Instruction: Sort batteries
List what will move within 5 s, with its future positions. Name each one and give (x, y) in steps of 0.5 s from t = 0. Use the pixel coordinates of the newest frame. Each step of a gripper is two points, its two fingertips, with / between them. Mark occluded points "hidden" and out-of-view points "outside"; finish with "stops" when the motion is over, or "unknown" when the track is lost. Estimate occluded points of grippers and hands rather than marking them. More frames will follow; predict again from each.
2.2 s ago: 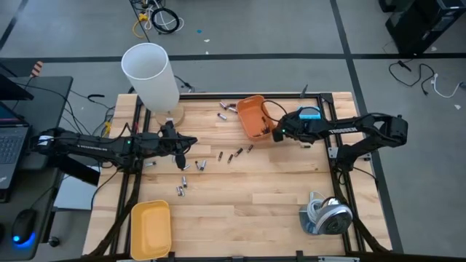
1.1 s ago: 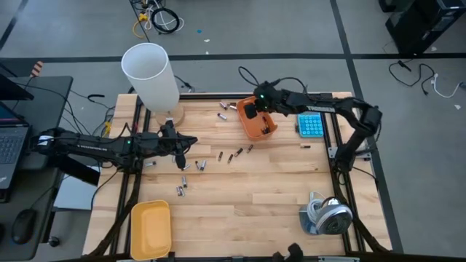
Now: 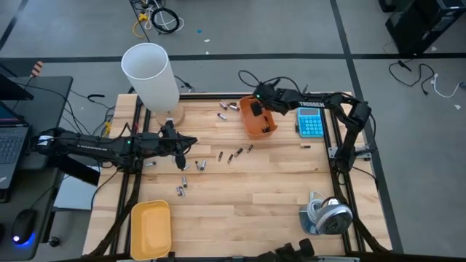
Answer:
robot's right gripper: (268, 102)/(268, 102) (270, 102)/(270, 102) (257, 99)/(257, 99) (264, 98)/(264, 98) (268, 99)/(268, 99) (285, 116)/(285, 116) (296, 128)/(296, 128) stops

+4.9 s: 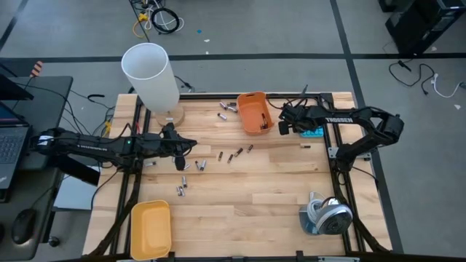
black and copper battery: hidden hidden hidden hidden hidden hidden (282, 114) hidden hidden (248, 111) (248, 112)
robot's right gripper: (297, 127)/(297, 127) (296, 127)/(297, 127) (294, 127)/(298, 126) (293, 128)/(297, 128) (292, 129)/(295, 129) (293, 129)/(294, 129) (285, 119)/(286, 119) (267, 113)/(268, 112) (262, 118)/(265, 116) (264, 116)/(266, 115) (262, 110)/(263, 110)

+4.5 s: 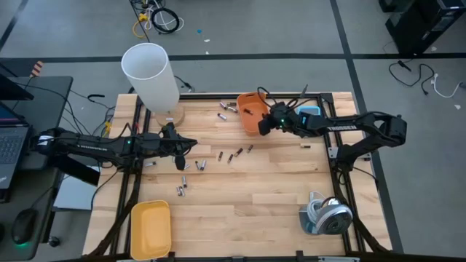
black and copper battery: (248, 111) (248, 112) (248, 112) (251, 110) (258, 105) hidden (263, 101) (261, 99) (257, 100) stops
robot's right gripper: (264, 116)/(266, 115) (262, 110)/(263, 110) (262, 107)/(262, 107) (269, 108)/(269, 108) (274, 107)/(274, 107) (263, 107)/(263, 107) (264, 129)/(264, 129) (270, 129)/(270, 129) (276, 128)/(276, 128) (272, 115)/(272, 115) (264, 110)/(264, 110)

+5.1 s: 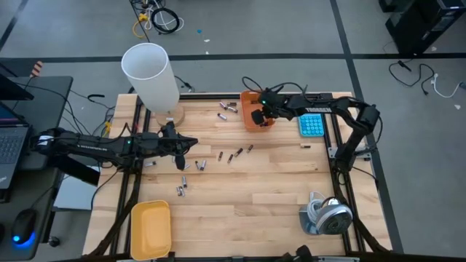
robot's right gripper: (265, 111)/(265, 111) (272, 111)/(272, 111) (274, 110)/(274, 110) (275, 117)/(275, 117) (296, 142)/(296, 142) (307, 150)/(307, 150) (303, 149)/(304, 148) stops

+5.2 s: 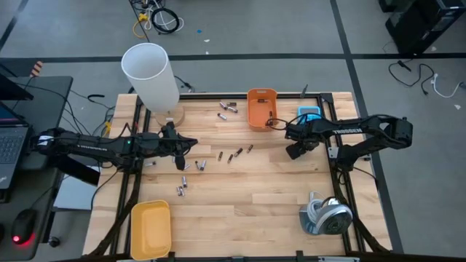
robot's left gripper: (197, 141)/(198, 142) (197, 141)/(198, 142) (197, 141)/(198, 142) (197, 142)/(197, 143) (197, 141)/(197, 143) (197, 141)/(198, 142) (197, 141)/(198, 142) (197, 141)/(198, 142) (197, 141)/(198, 142) (197, 141)/(198, 142) (206, 145)/(207, 147)
robot's right gripper: (302, 152)/(307, 149) (302, 152)/(304, 151) (303, 150)/(303, 150) (293, 146)/(294, 146) (265, 136)/(265, 135) (259, 100)/(259, 100) (262, 99)/(262, 99) (261, 105)/(261, 104) (260, 107)/(262, 106) (259, 102)/(262, 100) (252, 105)/(255, 102)

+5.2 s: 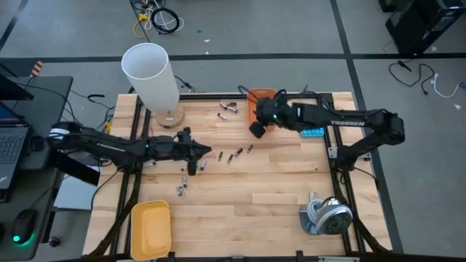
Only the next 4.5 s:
black and copper battery: (220, 156) (220, 156) (220, 156) (220, 156) (221, 157) (221, 157) (224, 155) (228, 154) (237, 150) (241, 151)
robot's left gripper: (212, 149)/(212, 151) (215, 155)/(216, 156) (217, 153)/(218, 156) (218, 152)/(220, 157) (219, 155)/(221, 159) (218, 155)/(220, 159) (219, 157)/(219, 157) (224, 154)/(225, 155) (231, 151)/(231, 152) (237, 151)/(238, 151)
robot's right gripper: (254, 113)/(256, 109) (251, 132)/(253, 128) (249, 139)/(251, 135) (248, 139)/(250, 135) (248, 139)/(250, 135) (248, 139)/(250, 135) (248, 139)/(250, 135) (246, 144)/(247, 139) (242, 151)/(243, 146) (241, 155)/(241, 148)

